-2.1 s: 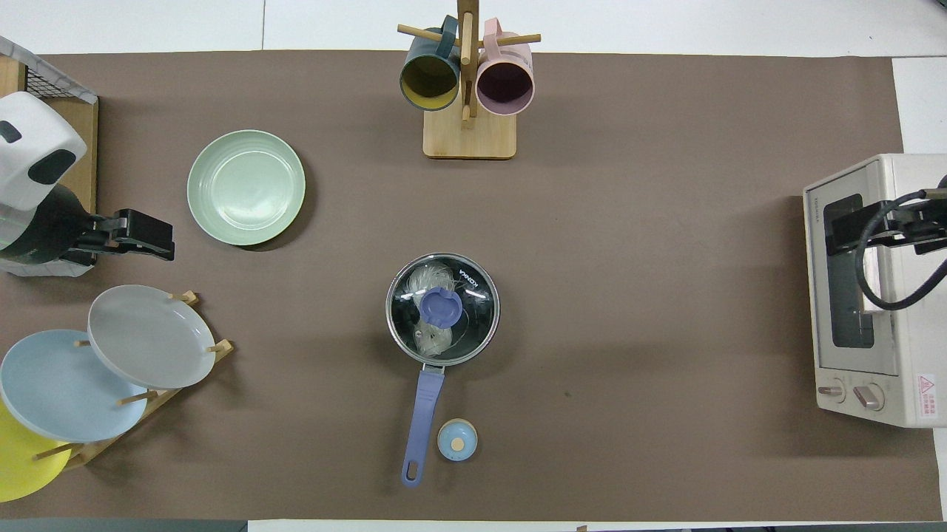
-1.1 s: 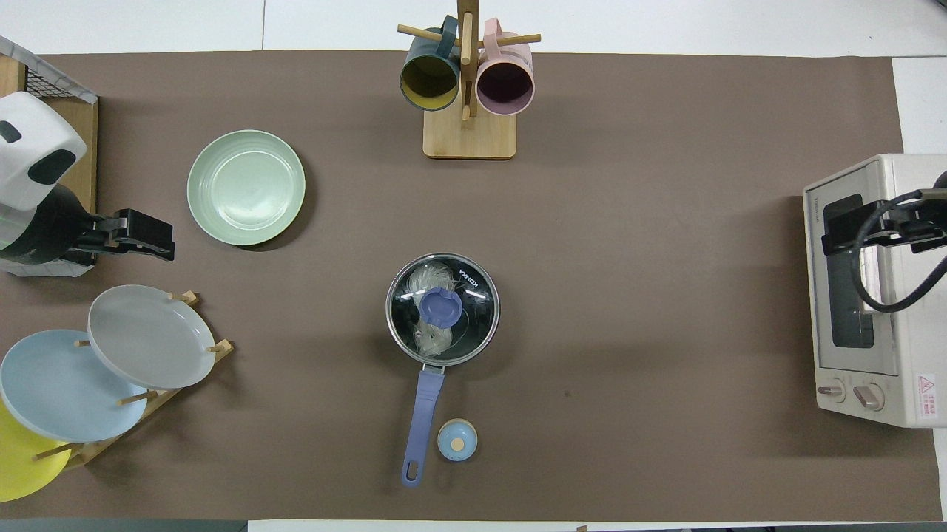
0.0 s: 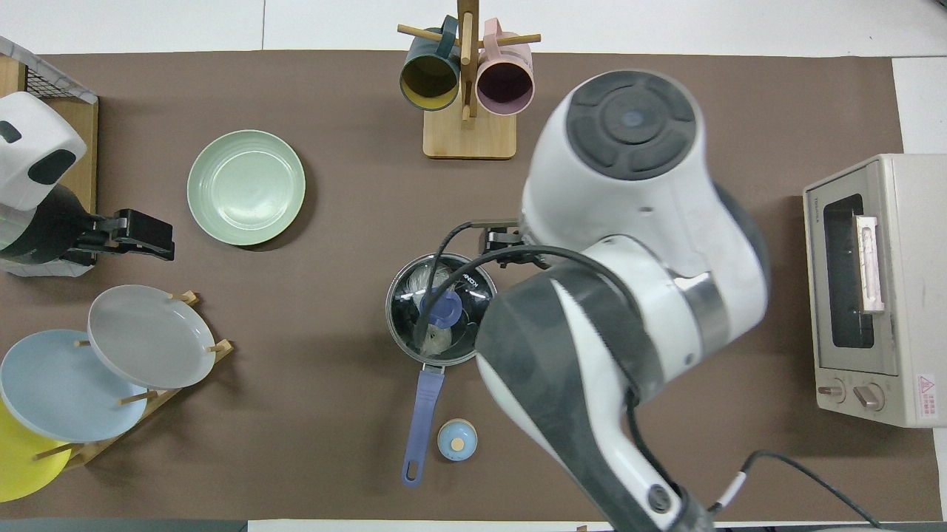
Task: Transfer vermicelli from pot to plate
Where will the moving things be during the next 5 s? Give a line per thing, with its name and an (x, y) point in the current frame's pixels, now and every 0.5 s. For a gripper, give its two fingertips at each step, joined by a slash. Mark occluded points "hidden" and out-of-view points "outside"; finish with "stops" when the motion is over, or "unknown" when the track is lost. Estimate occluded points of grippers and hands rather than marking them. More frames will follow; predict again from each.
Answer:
glass lid with blue knob: (442, 307) (442, 307) hidden hidden hidden hidden hidden hidden (530, 244) (617, 220) (670, 222)
robot's left gripper: (164, 249)/(84, 254) (167, 249)/(87, 254) (166, 249)/(86, 254) (166, 244)/(86, 250) (165, 240)/(86, 246) (166, 240)/(87, 246) (168, 239)/(89, 244) (168, 238)/(89, 244) (211, 244)/(133, 248) (428, 299)/(363, 300) (481, 315)/(425, 314)
robot's right gripper: (579, 262)/(507, 260) (483, 286)/(417, 282) (459, 286)/(398, 283) (465, 304)/(406, 303) (466, 309)/(414, 309) (466, 309)/(416, 310) (463, 308)/(423, 309) (466, 300)/(424, 301) (539, 249)/(496, 256) (647, 209)/(607, 221) (699, 207)/(663, 223)

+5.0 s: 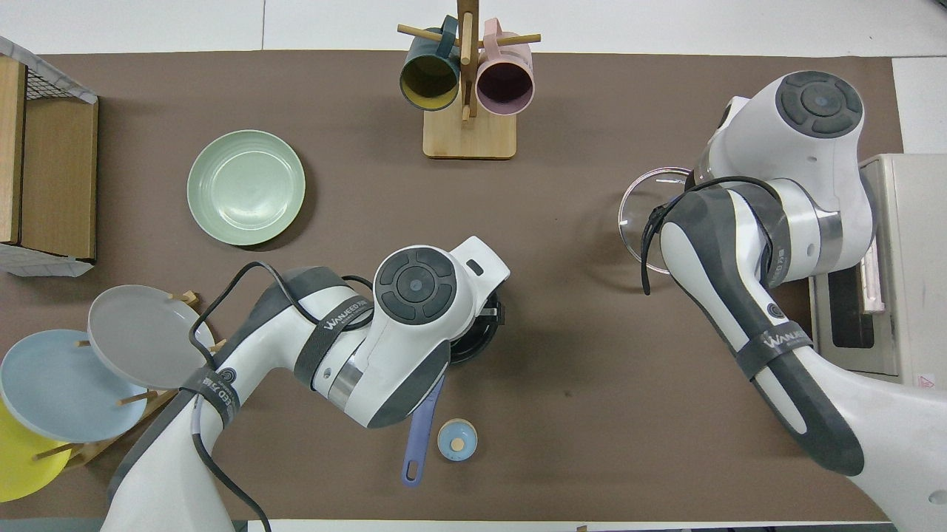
glass lid with blue knob: (673, 222) (686, 227) (680, 237) stops
white vermicelli bundle: hidden hidden hidden (442, 310) (441, 305) (409, 283) (315, 234) (247, 193) (248, 191) (250, 199) (248, 200)
robot's left gripper: (481, 315)/(425, 313) (478, 311)/(423, 309) (475, 310)/(422, 307) (466, 309)/(430, 306) (445, 300)/(441, 300) (412, 277)/(408, 278) (288, 216)/(283, 217) (211, 172)/(207, 173) (229, 189)/(225, 190) (240, 187)/(236, 187) (246, 186)/(212, 186)
robot's right gripper: (700, 208)/(664, 224) (712, 213)/(678, 229) (704, 226)/(672, 241) (703, 229)/(669, 245) (718, 219)/(669, 242) (775, 212)/(712, 233) (840, 223)/(761, 239) (849, 236)/(767, 247) (850, 237)/(768, 248) (856, 237)/(774, 248) (860, 242)/(777, 252)

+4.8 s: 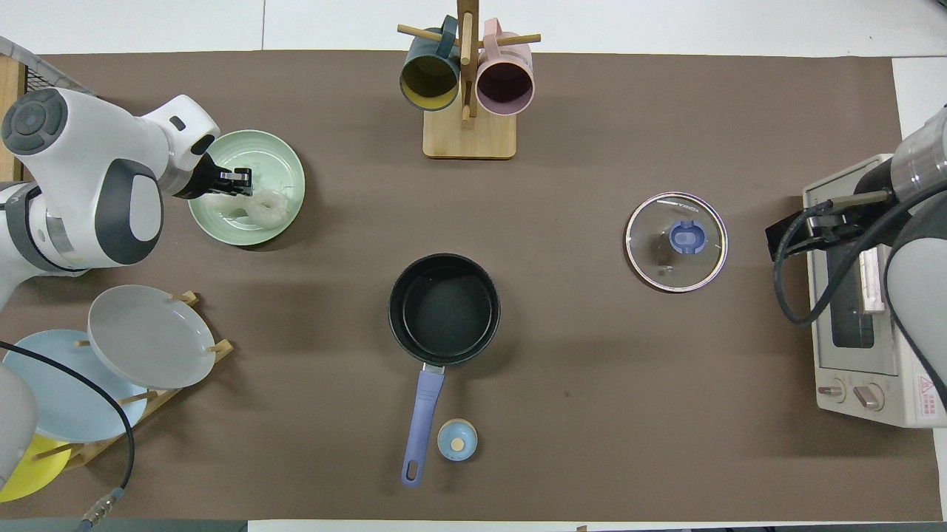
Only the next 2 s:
robot's left gripper: (244, 186)/(232, 186) (224, 182)/(165, 186) (149, 236)/(72, 239) (148, 269)/(69, 272) (141, 260)/(60, 263)

